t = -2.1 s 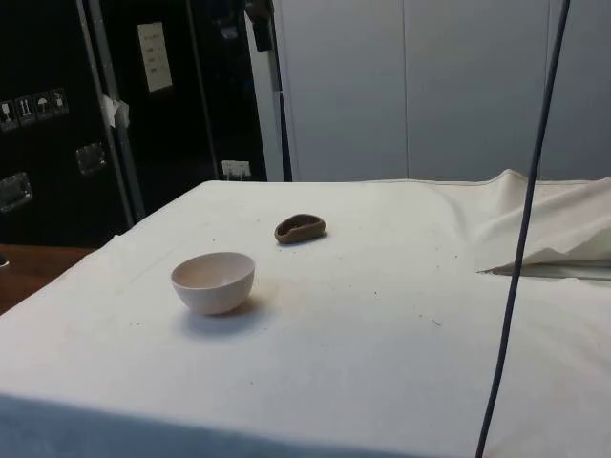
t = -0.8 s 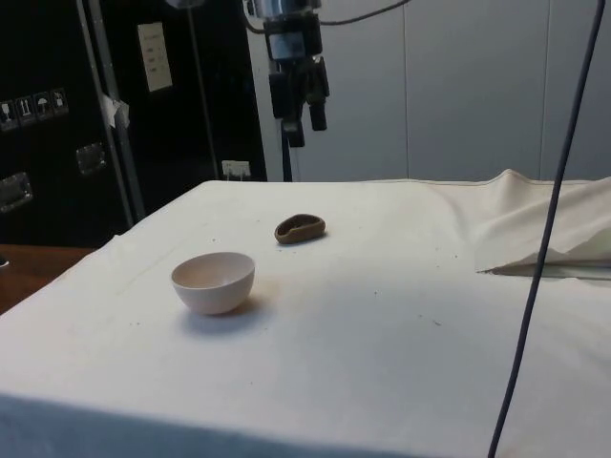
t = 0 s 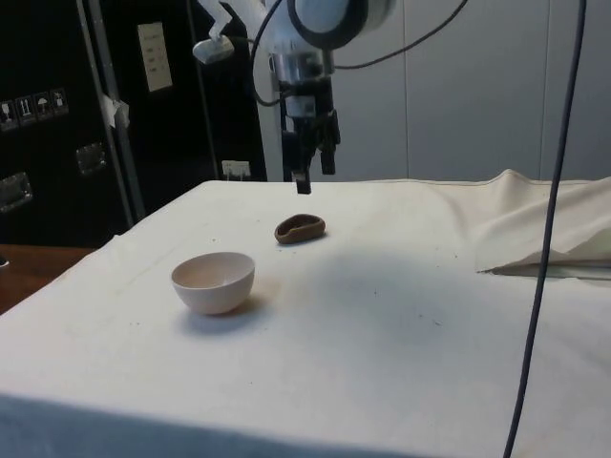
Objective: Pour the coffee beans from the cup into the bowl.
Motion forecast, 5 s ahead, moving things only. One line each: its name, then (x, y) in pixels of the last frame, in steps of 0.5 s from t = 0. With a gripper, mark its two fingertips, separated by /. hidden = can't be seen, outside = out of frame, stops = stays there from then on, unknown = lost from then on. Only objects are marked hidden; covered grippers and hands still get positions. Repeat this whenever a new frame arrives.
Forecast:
robot gripper: (304, 193)/(328, 174) (302, 208)/(327, 187) (301, 218)/(327, 196) (294, 222)/(323, 202) (291, 223)/(322, 203) (290, 224)/(323, 207) (291, 221)/(326, 206) (294, 219)/(331, 205) (296, 224)/(334, 210) (301, 225)/(331, 214) (308, 226)/(325, 220)

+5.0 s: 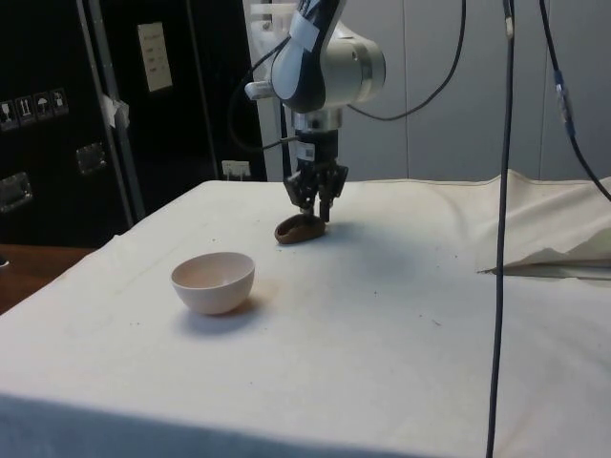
brown oval cup: (300, 229) (302, 227) (300, 227) (288, 207) (276, 189) (264, 179) (255, 172) (251, 160) (249, 153) (243, 149) (241, 150)
robot gripper: (308, 226)/(325, 220) (314, 224)/(320, 221) (313, 223)/(319, 220) (301, 204)/(307, 202) (289, 187)/(295, 185) (277, 176)/(283, 174) (267, 168)/(274, 166) (263, 155)/(269, 153) (260, 147)/(266, 145) (251, 144)/(258, 142) (248, 145)/(255, 143)

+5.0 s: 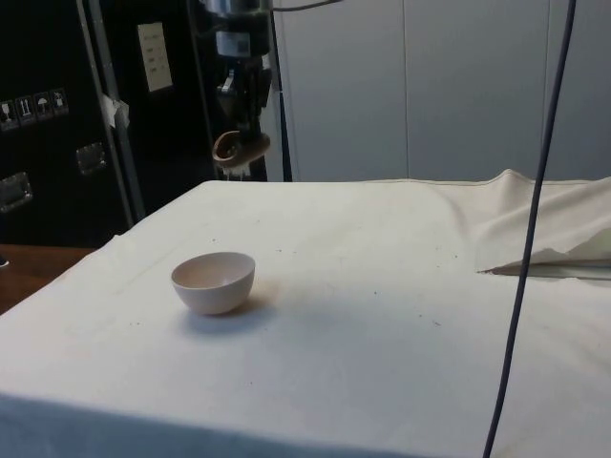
brown oval cup: (241, 150) (230, 159) (219, 169) (217, 176) (219, 182) (219, 189) (218, 195) (217, 202) (214, 200) (209, 193) (202, 188)
robot gripper: (248, 145)/(255, 143) (237, 155)/(243, 152) (225, 164)/(231, 161) (222, 170)/(227, 167) (223, 176)/(228, 172) (222, 181)/(227, 177) (221, 187)/(225, 183) (219, 193)/(222, 189) (216, 191)/(219, 186) (210, 183)/(213, 178) (203, 177)/(206, 172)

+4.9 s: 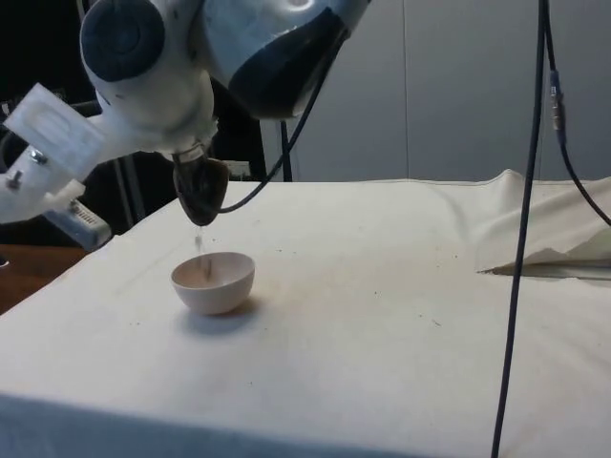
brown oval cup: (201, 188) (204, 188) (203, 186) (202, 183) hidden hidden hidden hidden hidden hidden (178, 158)
robot gripper: (202, 177)/(205, 172) (205, 177)/(208, 172) (204, 174)/(206, 169) (203, 170)/(205, 165) (198, 164)/(200, 159) (193, 157)/(195, 153) (189, 154)/(191, 149) (185, 150)/(187, 145) (183, 148)/(185, 143) stops

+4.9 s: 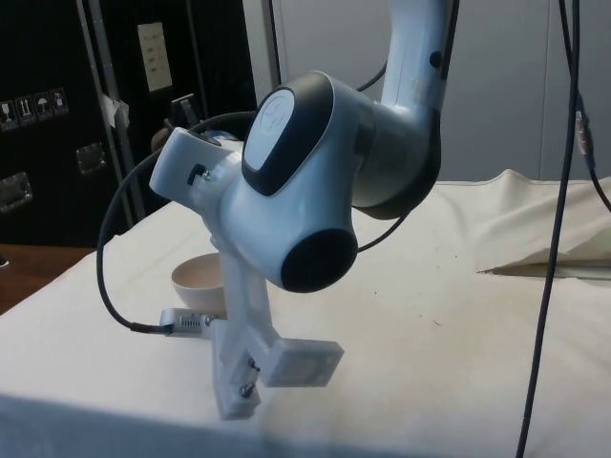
brown oval cup: (178, 158) (179, 158) (184, 157) (192, 156) (198, 152) (202, 148) (219, 144) (232, 142) (243, 144) (256, 147) (269, 150)
robot gripper: (181, 146)/(183, 141) (184, 145)/(186, 140) (189, 144)/(191, 140) (197, 143)/(199, 138) (202, 138)/(204, 134) (207, 134)/(209, 129) (222, 131)/(224, 126) (236, 129)/(238, 124) (247, 131)/(249, 126) (260, 134)/(262, 129) (273, 138)/(275, 133)

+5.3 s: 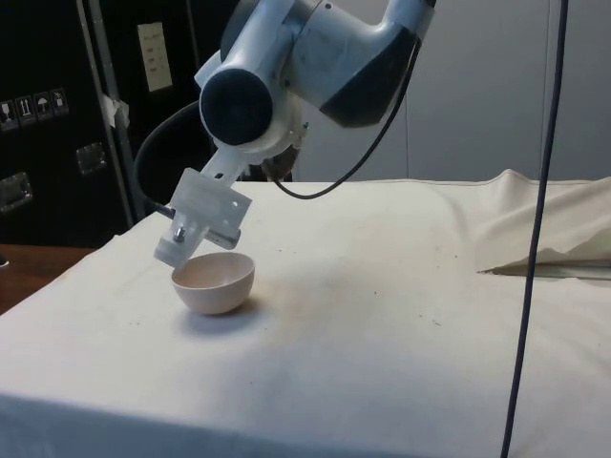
brown oval cup: (277, 152) (292, 158) (299, 167) (301, 179) (301, 188) (300, 197) (300, 203) (300, 207) (301, 210) (302, 215) (302, 220)
robot gripper: (281, 140)/(283, 135) (295, 148)/(298, 143) (302, 158)/(305, 153) (304, 169)/(307, 164) (303, 179)/(306, 174) (302, 187)/(305, 183) (302, 194)/(305, 190) (302, 198)/(305, 193) (302, 202)/(306, 197) (304, 207)/(308, 202) (305, 213)/(308, 208)

